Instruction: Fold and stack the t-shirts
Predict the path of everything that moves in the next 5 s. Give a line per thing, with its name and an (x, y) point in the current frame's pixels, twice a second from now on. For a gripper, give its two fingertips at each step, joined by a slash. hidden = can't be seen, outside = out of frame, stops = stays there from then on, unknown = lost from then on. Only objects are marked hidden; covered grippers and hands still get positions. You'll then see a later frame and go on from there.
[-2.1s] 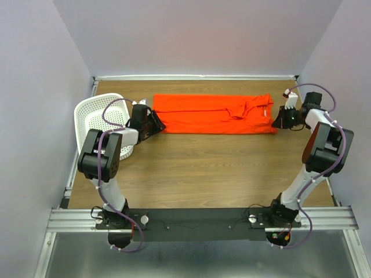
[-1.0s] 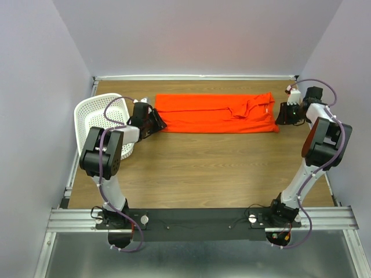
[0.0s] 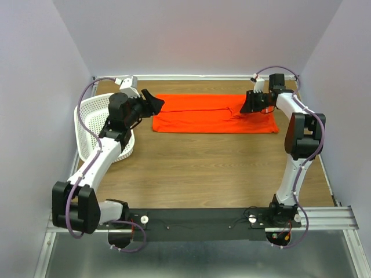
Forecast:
robot's left gripper: (154, 102)/(164, 101) (151, 117)/(161, 116) (150, 119)/(160, 118) (150, 122)/(160, 121) (160, 126)/(169, 125) (182, 124)/(190, 124) (177, 130)/(184, 131) (174, 134)/(182, 134) (173, 138)/(181, 139) stops
robot's right gripper: (240, 112)/(244, 111) (242, 114)/(244, 114) (238, 105)/(238, 105) (225, 104)/(226, 103) (228, 107)/(233, 105) (246, 113)/(247, 112) (238, 101)/(241, 101) (237, 104)/(241, 103) (237, 108)/(241, 105) stops

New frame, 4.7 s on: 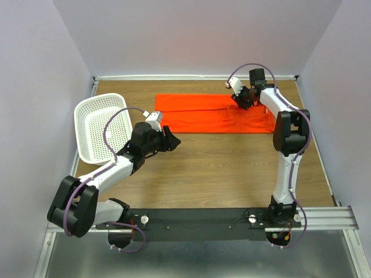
robot's left gripper: (173, 140)/(181, 141) (173, 140)/(181, 141) (173, 141)/(181, 141) (173, 141)/(181, 141) (173, 141)/(181, 142) (173, 142)/(181, 143) (173, 142)/(181, 143) (173, 141)/(181, 141) (160, 104)/(170, 102) (154, 103)/(161, 101) (154, 106)/(156, 105)
robot's right gripper: (239, 107)/(241, 103) (239, 108)/(241, 105) (238, 108)/(240, 105) (236, 106)/(238, 102) (236, 107)/(238, 103) (237, 108)/(237, 108) (236, 102)/(236, 102) (233, 99)/(239, 93) (238, 110)/(247, 105) (247, 128)/(255, 124) (250, 128)/(257, 124)

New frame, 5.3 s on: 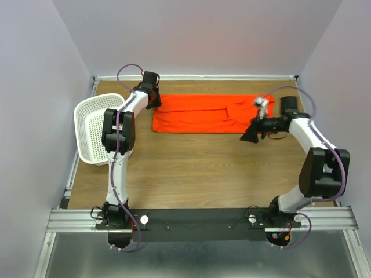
orange t-shirt: (215, 114) (215, 114) (215, 114) (216, 120) (219, 138) (220, 144) (220, 144) (220, 144) (220, 144) (212, 140) (191, 135)
robot's left gripper: (153, 106)/(157, 105) (136, 82)/(148, 80) (123, 105)/(136, 104) (128, 119)/(140, 118) (142, 122)/(153, 122) (185, 110)/(194, 112) (207, 115)/(214, 118) (212, 117)/(216, 119) (217, 121)/(217, 121) (207, 116)/(207, 116) (176, 113)/(177, 113)
robot's right gripper: (240, 138)/(245, 132) (194, 147)/(195, 134) (190, 132)/(191, 125) (191, 132)/(191, 132) (213, 165)/(213, 165) (231, 147)/(241, 130) (253, 132)/(260, 128) (256, 131)/(263, 128) (257, 132)/(264, 129) stops

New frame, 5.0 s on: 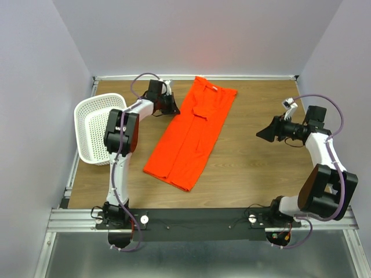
orange t-shirt: (191, 135) (188, 135) (189, 136) (192, 139) (196, 142) (204, 147) stops
robot's left gripper: (179, 113)/(179, 113) (159, 90)/(170, 90) (129, 113)/(145, 114) (132, 128)/(146, 129) (152, 145)/(161, 145) (176, 163)/(185, 164) (194, 143)/(204, 156) (204, 192)/(202, 208) (201, 201)/(198, 210) (200, 194)/(198, 202) (201, 197)/(199, 205)
robot's right gripper: (257, 134)/(264, 131) (220, 177)/(216, 161) (196, 188)/(189, 178) (189, 183)/(189, 183) (216, 194)/(216, 194) (238, 193)/(232, 185) (236, 153)/(243, 140) (240, 170)/(239, 156) (238, 198)/(231, 183) (238, 197)/(231, 182) (238, 201)/(229, 186)

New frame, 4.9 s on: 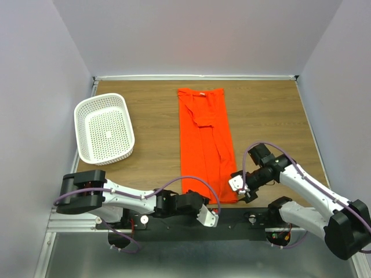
orange t-shirt: (206, 148) (206, 148) (206, 148) (206, 148) (206, 145) (206, 136) (205, 127) (205, 124) stops
robot's left gripper: (201, 197)/(199, 205) (202, 200)/(201, 203) (201, 202)/(201, 202) (201, 202)/(201, 202) (203, 200)/(203, 200) (196, 170)/(196, 170) (193, 129)/(193, 129) (196, 118)/(196, 118) (195, 116)/(195, 116) (195, 115)/(195, 115) (178, 87)/(185, 100)
robot's right gripper: (238, 200)/(230, 185) (234, 203)/(226, 190) (235, 204)/(228, 195) (230, 201)/(230, 200) (226, 194)/(226, 194) (227, 160)/(227, 160) (221, 130)/(221, 130) (224, 121)/(224, 121) (224, 118)/(224, 118) (223, 115)/(223, 115) (221, 109)/(229, 103)

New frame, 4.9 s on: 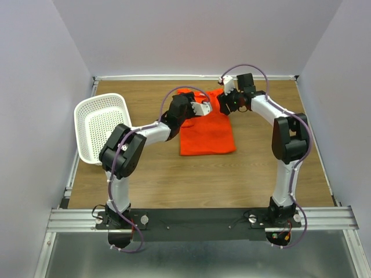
robot's left gripper: (183, 93)/(188, 105) (196, 96)/(196, 96) (194, 121)/(194, 121) (193, 125)/(193, 125) (195, 124)/(195, 124) (194, 129)/(194, 129) (190, 123)/(190, 123) (174, 113)/(177, 114) (181, 125)/(186, 130) (184, 139)/(185, 146) (188, 144)/(188, 151)
robot's right gripper: (220, 111)/(228, 105) (224, 112)/(224, 112) (223, 122)/(223, 122) (223, 123)/(223, 123) (223, 123)/(223, 123) (223, 123)/(223, 123) (223, 123)/(223, 123) (224, 124)/(224, 124) (230, 159)/(227, 144) (231, 159)/(227, 146) (230, 159)/(227, 148)

